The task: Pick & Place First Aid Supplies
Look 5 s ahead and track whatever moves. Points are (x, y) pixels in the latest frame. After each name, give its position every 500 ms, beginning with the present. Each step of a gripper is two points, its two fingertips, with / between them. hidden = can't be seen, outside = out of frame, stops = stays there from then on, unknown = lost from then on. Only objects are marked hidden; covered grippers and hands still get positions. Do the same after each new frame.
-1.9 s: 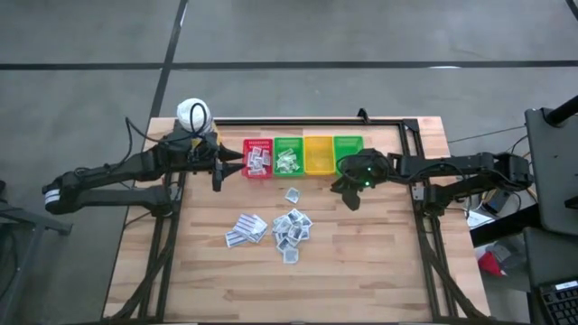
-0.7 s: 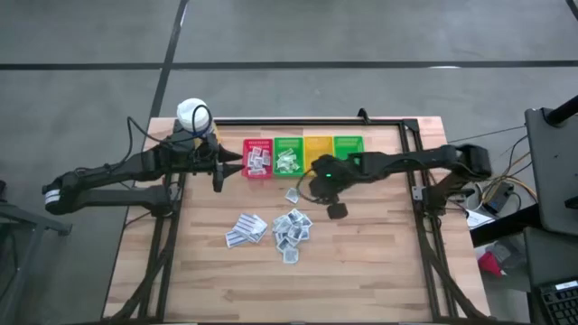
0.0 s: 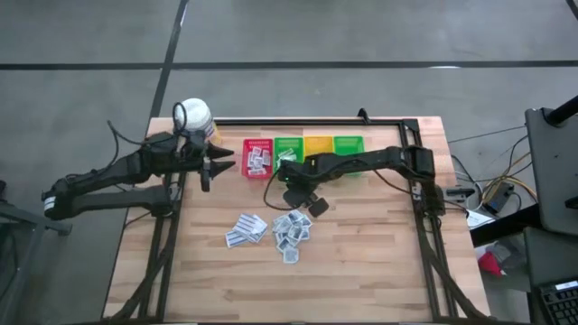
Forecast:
small square white packet: hidden hidden hidden hidden hidden hidden (287, 188) (297, 167) (311, 148) (319, 147) (321, 153)
robot's right gripper: (298, 204)/(292, 198) (297, 199)/(291, 193) (300, 203)/(295, 198) (299, 202)/(298, 200) (298, 200)/(298, 199) (290, 199)/(290, 199) (291, 194)/(291, 194) (299, 180)/(299, 180) (313, 150)/(313, 150) (320, 151)/(320, 151) (320, 157)/(320, 157)

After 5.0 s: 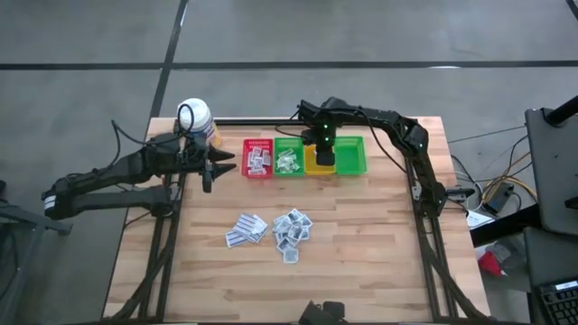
robot's left gripper: (234, 156)/(235, 165) (234, 156)/(236, 165) (234, 156)/(235, 165) (234, 156)/(235, 165) (234, 156)/(235, 165) (233, 160)/(235, 167) (231, 178)/(230, 187) (223, 180)/(220, 190) (219, 184)/(216, 194) (217, 185)/(212, 195) (221, 194)/(215, 204)
robot's right gripper: (320, 157)/(320, 157) (317, 154)/(317, 154) (318, 157)/(317, 153) (315, 168)/(314, 163) (316, 200)/(312, 196) (311, 213)/(308, 210) (301, 219)/(298, 215) (300, 242)/(298, 238) (301, 258)/(299, 254) (296, 259)/(295, 253) (294, 256)/(294, 250)

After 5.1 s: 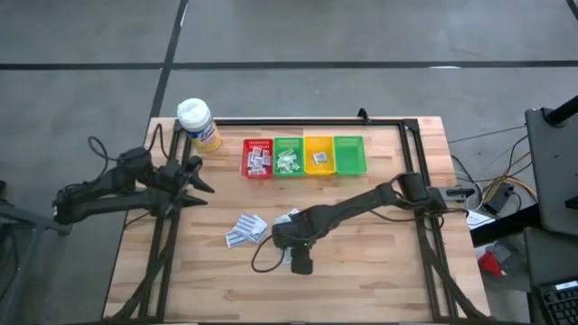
small square white packet: (291, 255) (291, 255) hidden hidden hidden hidden hidden (315, 257) (316, 257) (324, 248) (324, 207)
robot's right gripper: (295, 256)/(295, 250) (296, 257)/(296, 253) (314, 260)/(314, 255) (318, 258)/(318, 252) (318, 264)/(322, 255) (316, 261)/(322, 252) (319, 260)/(325, 254) (321, 254)/(322, 253) (324, 251)/(324, 251) (332, 239)/(332, 239) (325, 199)/(325, 199)

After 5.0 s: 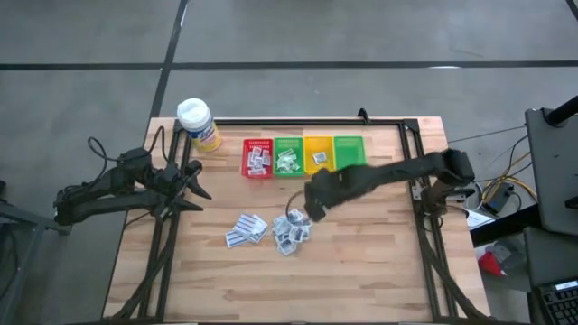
small square white packet: (324, 207) hidden hidden hidden hidden hidden hidden (317, 158) stops
robot's right gripper: (325, 199)/(325, 199) (320, 160)/(320, 160) (323, 141)/(323, 141) (323, 149)/(323, 149) (322, 153)/(322, 153) (318, 154)/(320, 151) (309, 161)/(311, 157) (302, 209)/(301, 208) (300, 225)/(300, 225) (301, 240)/(301, 240) (300, 251)/(300, 251)

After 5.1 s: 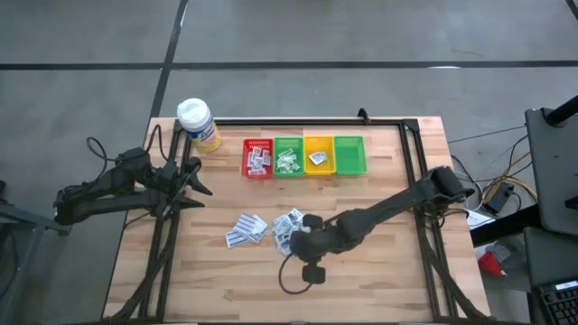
robot's right gripper: (298, 253)/(298, 253) (289, 247)/(289, 246) (291, 250)/(291, 245) (295, 250)/(297, 239) (295, 248)/(297, 237) (296, 244)/(298, 237) (296, 242)/(297, 239) (297, 241)/(297, 241) (297, 240)/(297, 240) (296, 235)/(296, 235) (296, 231)/(296, 231)

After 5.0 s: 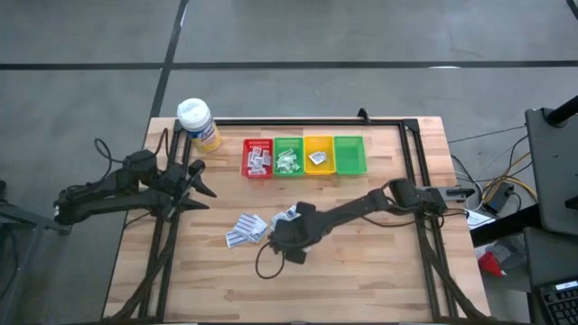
robot's right gripper: (296, 231)/(296, 231) (297, 234)/(298, 227) (293, 234)/(294, 228) (286, 235)/(288, 228) (285, 232)/(289, 224) (285, 234)/(288, 227) (285, 233)/(288, 227) (292, 231)/(294, 227) (297, 227)/(297, 227) (305, 225)/(305, 225) (303, 221)/(303, 221)

